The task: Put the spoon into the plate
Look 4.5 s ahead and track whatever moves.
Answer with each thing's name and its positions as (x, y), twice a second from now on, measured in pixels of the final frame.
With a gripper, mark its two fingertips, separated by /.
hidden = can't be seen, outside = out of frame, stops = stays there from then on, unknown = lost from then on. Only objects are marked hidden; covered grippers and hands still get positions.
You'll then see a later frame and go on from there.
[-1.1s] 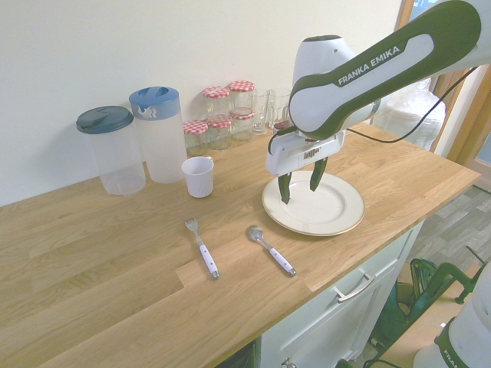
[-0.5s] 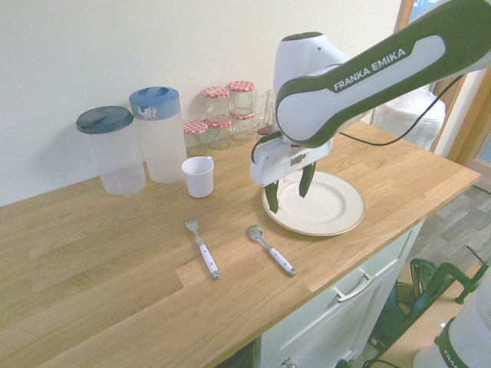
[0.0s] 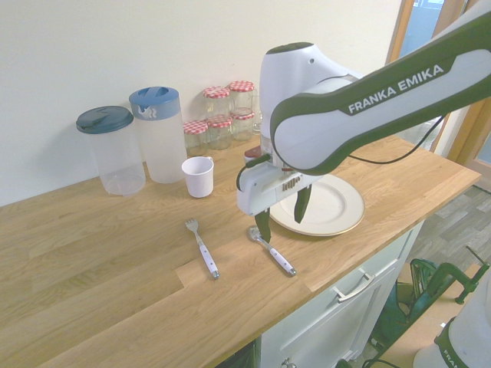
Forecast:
spoon with white handle: (271, 250) (271, 250) (271, 250) (269, 251) (267, 252) (264, 247) (263, 211) (279, 189) (295, 188) (302, 190)
robot gripper: (267, 242)/(298, 223) (273, 269)/(304, 247) (270, 273)/(297, 255) (271, 273)/(291, 259) (273, 271)/(286, 262) (274, 264)/(281, 259) (275, 228)/(282, 224) (290, 203)/(298, 200) (304, 201)/(311, 197) (310, 202)/(317, 198)

